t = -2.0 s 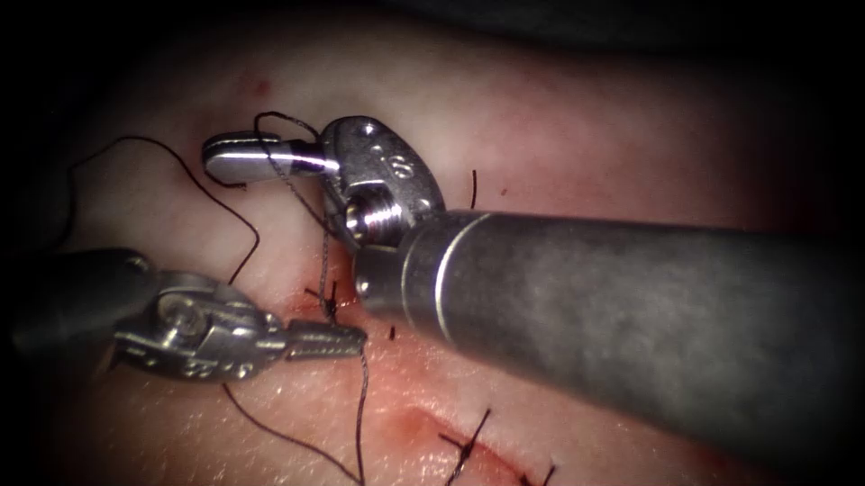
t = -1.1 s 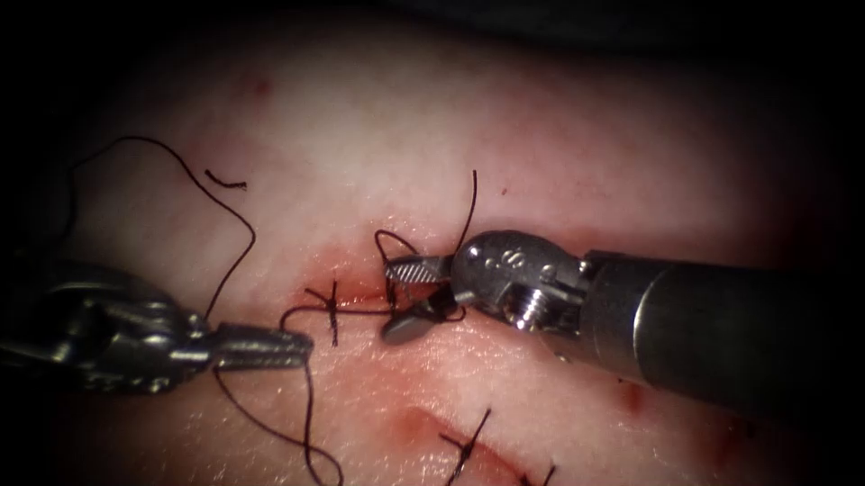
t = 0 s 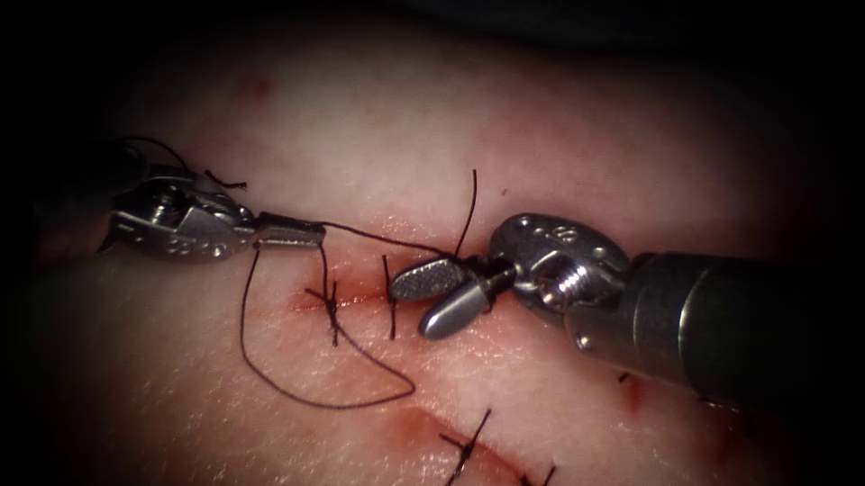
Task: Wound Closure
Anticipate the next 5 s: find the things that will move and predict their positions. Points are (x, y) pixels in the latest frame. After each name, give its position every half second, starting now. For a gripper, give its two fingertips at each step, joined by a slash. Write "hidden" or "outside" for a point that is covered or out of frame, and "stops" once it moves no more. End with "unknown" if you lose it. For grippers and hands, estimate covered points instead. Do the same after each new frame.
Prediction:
black suture thread with needle: (262, 263) (264, 270) (266, 276) (267, 282) (271, 285) (276, 286) (272, 260) (273, 210) (278, 184) (280, 172) (283, 160)
left gripper: (326, 227)/(323, 242) (377, 313)/(373, 327) (435, 380)/(430, 394) (444, 405)/(440, 421) (453, 359)/(449, 374) (465, 298)/(461, 312) (407, 207)/(405, 222) (354, 88)/(353, 103) outside outside outside
right gripper: (391, 289)/(422, 333) (389, 208)/(400, 234) (378, 183)/(382, 241) (434, 216)/(411, 276) (458, 197)/(426, 248) (470, 161)/(435, 201) (460, 194)/(454, 204) (459, 258)/(452, 269) (461, 305)/(453, 316) (468, 336)/(459, 347) (474, 367)/(465, 378)

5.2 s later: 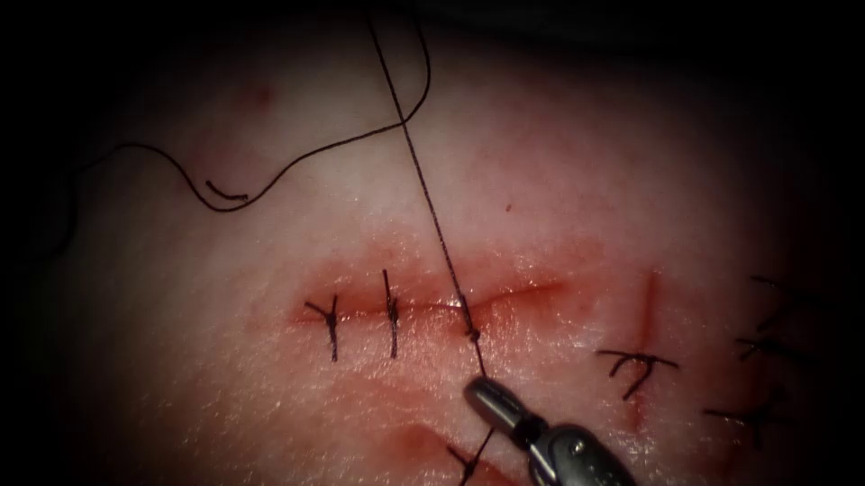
black suture thread with needle: (284, 155) (288, 149) (286, 149) (286, 153) (282, 152) (277, 151) (275, 152) (276, 160) (279, 176) (279, 196) (270, 229)
left gripper: outside outside outside outside outside outside outside outside outside (176, 63)/(172, 75) (213, 175)/(208, 191)
right gripper: (477, 379)/(468, 390) (480, 385)/(470, 394) (485, 401)/(474, 410) (481, 412)/(471, 420) (477, 410)/(467, 419) (475, 407)/(464, 417) (474, 414)/(463, 424) (484, 427)/(474, 436) (510, 437)/(501, 445) (515, 432)/(509, 440) (442, 367)/(437, 377)

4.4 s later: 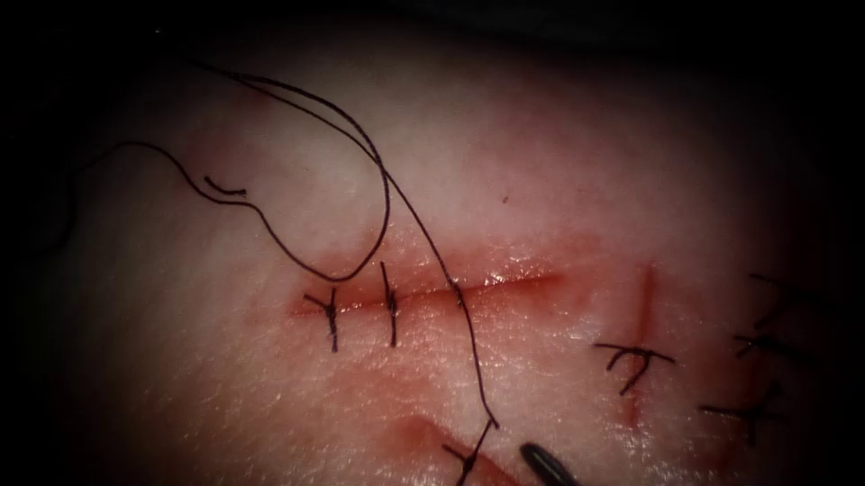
black suture thread with needle: (281, 189) (272, 223) (262, 256) (257, 279) (257, 284) (259, 274) (269, 269) (278, 263) (291, 265) (286, 286) (286, 294)
left gripper: (169, 40)/(165, 51) (206, 153)/(201, 168) (243, 265)/(237, 284) (255, 336)/(248, 359) (254, 364)/(246, 387) (268, 337)/(262, 359) (295, 297)/(290, 315) (322, 257)/(318, 271) (312, 184)/(312, 201) (312, 270)/(308, 288) (309, 289)/(304, 305)
right gripper: (530, 446)/(523, 452) (457, 380)/(451, 390) (383, 315)/(380, 328) (310, 266)/(307, 279) (249, 214)/(248, 226) (251, 165)/(252, 181) (281, 210)/(292, 234) (311, 254)/(331, 288) (400, 371)/(424, 398) (432, 390)/(496, 435) (438, 385)/(500, 418)

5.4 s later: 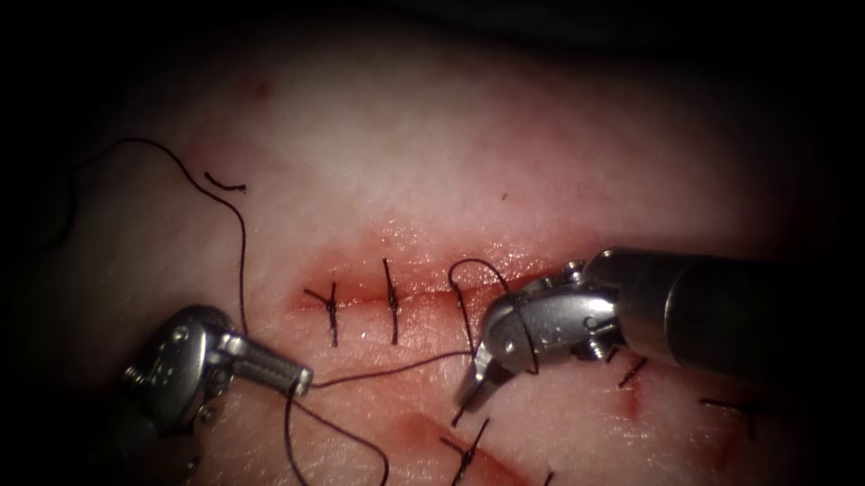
black suture thread with needle: (277, 317) (270, 331) (243, 324) (243, 324) (243, 324) (247, 326) (249, 327) (285, 335) (304, 304) (306, 276) (307, 267)
left gripper: (311, 375)/(304, 392) outside outside outside outside outside outside (366, 175)/(364, 197) (387, 87)/(386, 104) (319, 28)/(319, 43) (300, 8)/(300, 23)
right gripper: (456, 406)/(464, 413) (462, 371)/(472, 377) (449, 265)/(458, 277) (431, 237)/(440, 249) (421, 221)/(430, 236) (418, 180)/(429, 225) (463, 134)/(473, 194) (476, 182)/(487, 250) (412, 249)/(418, 316) (381, 326)/(384, 356) (394, 345)/(404, 398)

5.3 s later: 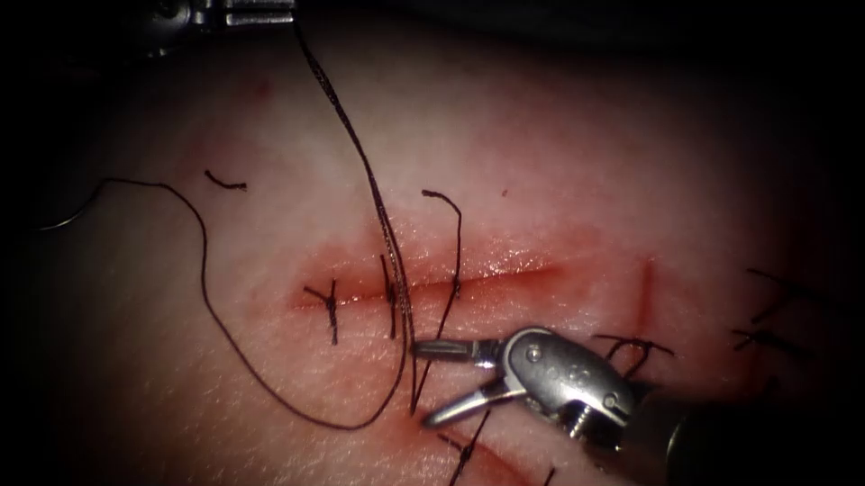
black suture thread with needle: (307, 265) (297, 262) (285, 263) (266, 277) (258, 290) (254, 296) (254, 296) (254, 296) (254, 296) (254, 293) (270, 285)
left gripper: (296, 3)/(296, 18) (249, 19)/(249, 33) (187, 52)/(186, 66) (92, 132)/(89, 146) outside outside (224, 308)/(238, 433) (267, 284)/(277, 397) (293, 281)/(294, 326) (272, 282)/(272, 296) (327, 234)/(327, 249)
right gripper: (409, 348)/(424, 423) (409, 378)/(418, 418) (416, 397)/(418, 409) (443, 369)/(444, 383) (453, 338)/(454, 351) (443, 332)/(444, 345) (435, 337)/(437, 351) (441, 340)/(443, 355) (442, 342)/(443, 356) (441, 335)/(442, 350) (387, 290)/(388, 304)

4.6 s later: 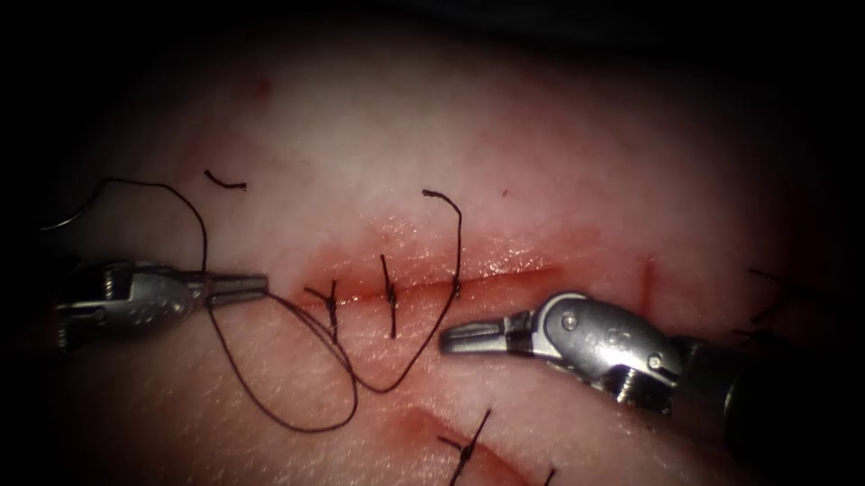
black suture thread with needle: (254, 293) (274, 283) (284, 278) (289, 283) (300, 283) (300, 282) (300, 281) (299, 279) (292, 275) (293, 264) (297, 248)
left gripper: (268, 281)/(268, 293) (342, 223)/(342, 238) (387, 208)/(387, 221) (416, 259)/(418, 273) (466, 262)/(466, 275) (461, 264)/(461, 278) (464, 266)/(464, 281) (453, 265)/(453, 278) (423, 227)/(423, 240) (411, 143)/(411, 155) (409, 53)/(409, 63)
right gripper: (441, 333)/(442, 348) (373, 279)/(374, 293) (335, 251)/(335, 269) (359, 200)/(354, 213) (464, 174)/(416, 224) (446, 184)/(410, 218) (443, 179)/(414, 207) (435, 191)/(428, 200) (442, 202)/(434, 212) (453, 250)/(445, 260) (465, 298)/(457, 308)

